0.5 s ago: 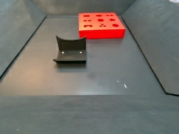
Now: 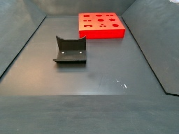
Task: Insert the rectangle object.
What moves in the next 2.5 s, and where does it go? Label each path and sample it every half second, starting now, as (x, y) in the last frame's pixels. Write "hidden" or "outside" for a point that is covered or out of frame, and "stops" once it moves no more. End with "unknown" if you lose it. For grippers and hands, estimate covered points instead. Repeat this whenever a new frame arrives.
blue rectangular peg: hidden (88, 2) (84, 4) (86, 7) (87, 8) (87, 8)

